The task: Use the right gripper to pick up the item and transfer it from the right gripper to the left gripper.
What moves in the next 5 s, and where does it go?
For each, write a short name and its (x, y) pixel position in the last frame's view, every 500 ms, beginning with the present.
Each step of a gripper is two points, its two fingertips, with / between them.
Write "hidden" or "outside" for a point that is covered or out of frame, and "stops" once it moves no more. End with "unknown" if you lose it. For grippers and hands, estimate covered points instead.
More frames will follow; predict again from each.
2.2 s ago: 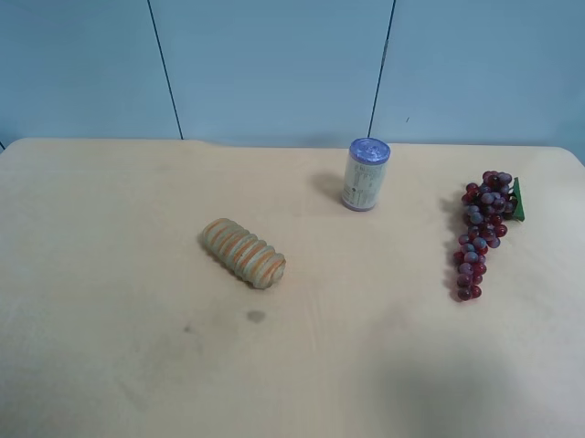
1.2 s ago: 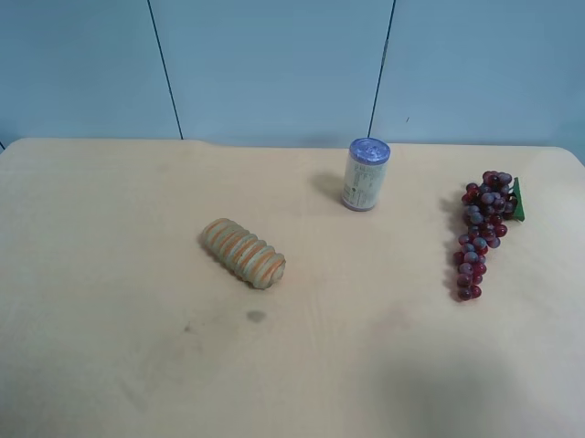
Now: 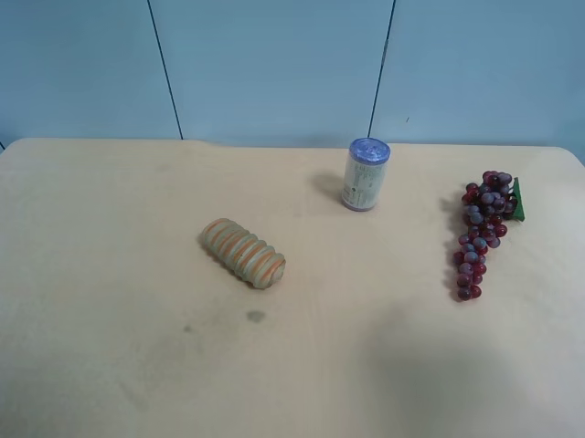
bunch of red and purple grapes: (484, 229) (484, 229) (484, 229) (484, 229) (484, 229) (484, 229) (484, 229) (484, 230) (484, 232) (494, 214) (440, 170)
right gripper: outside outside (469, 203)/(551, 207) (471, 202)/(544, 211) (467, 203)/(534, 215) (459, 206)/(522, 220) (452, 209)/(511, 224) (454, 211)/(500, 223) (467, 213)/(489, 216) (478, 190)/(499, 194) (432, 142)/(449, 150)

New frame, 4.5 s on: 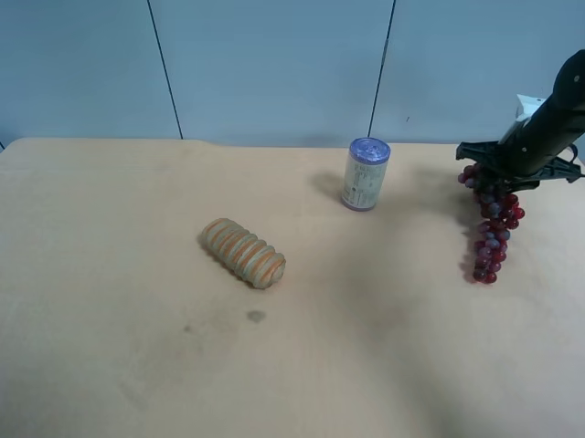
bunch of red and purple grapes: (495, 214) (438, 168) (372, 139) (303, 153) (296, 147) (291, 136) (285, 126) (271, 117) (264, 96) (261, 84) (245, 79)
left gripper: outside outside outside outside outside outside (197, 159)/(190, 160) (223, 157)/(217, 160) (231, 124)/(226, 136) (246, 128)/(239, 136) (254, 130)/(247, 136)
right gripper: (479, 189)/(499, 193) (430, 140)/(447, 148) (368, 106)/(384, 119) (295, 119)/(313, 129) (285, 115)/(303, 126) (277, 104)/(297, 116) (270, 93)/(290, 106) (261, 71)/(282, 87) (255, 48)/(277, 68) (250, 39)/(272, 60) (232, 38)/(256, 58)

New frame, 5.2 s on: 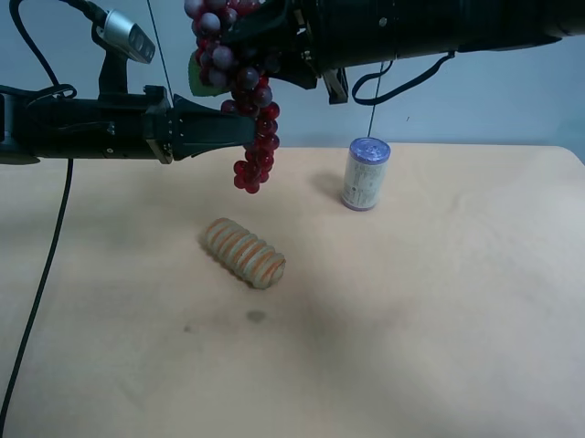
bunch of red and purple grapes: (236, 78) (218, 89) (220, 84) (226, 81) (211, 95) (212, 96) (211, 98) (220, 128) (230, 147) (236, 148) (237, 147)
right gripper: (222, 36)/(247, 58) (202, 42)/(228, 62) (204, 36)/(229, 57) (209, 36)/(234, 56) (194, 55)/(220, 73) (194, 54)/(219, 73) (187, 48)/(220, 75) (161, 33)/(222, 88) (201, 60)/(273, 87) (365, 76)/(388, 78) (496, 143)/(508, 151)

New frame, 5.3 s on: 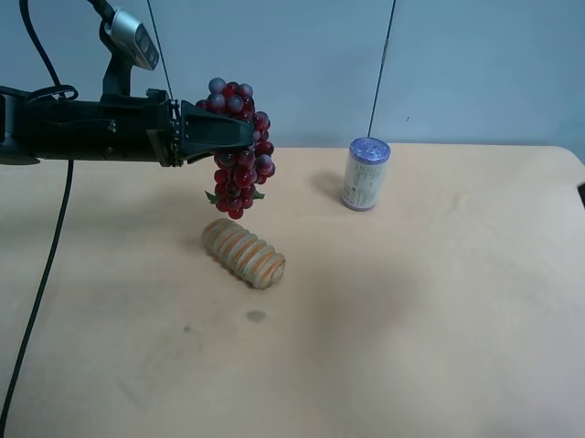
bunch of red and purple grapes: (238, 147) (238, 147) (238, 147) (238, 147) (239, 150) (198, 163) (133, 179) (78, 173) (97, 190) (93, 245) (96, 264)
left gripper: (252, 133)/(245, 140) (252, 133)/(245, 140) (252, 133)/(245, 140) (252, 132)/(245, 140) (252, 132)/(244, 141) (212, 151)/(202, 155) (150, 176)/(138, 171) (97, 170)/(83, 166) (107, 195)/(92, 191) (99, 268)/(83, 262) (110, 281)/(64, 272)

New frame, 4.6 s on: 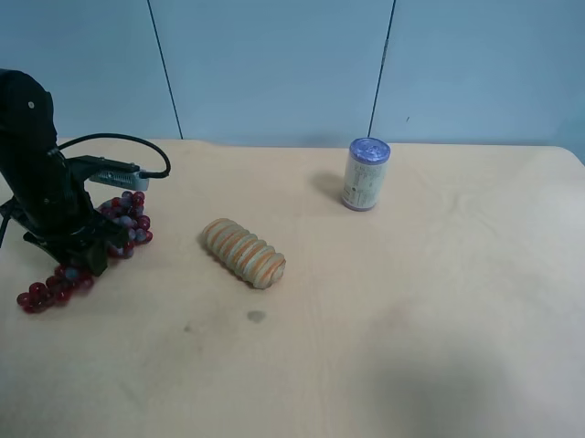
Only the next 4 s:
bunch of red and purple grapes: (92, 250) (96, 266) stops
left gripper: (98, 275)/(82, 268) (111, 282)/(62, 272) outside outside outside outside outside outside outside

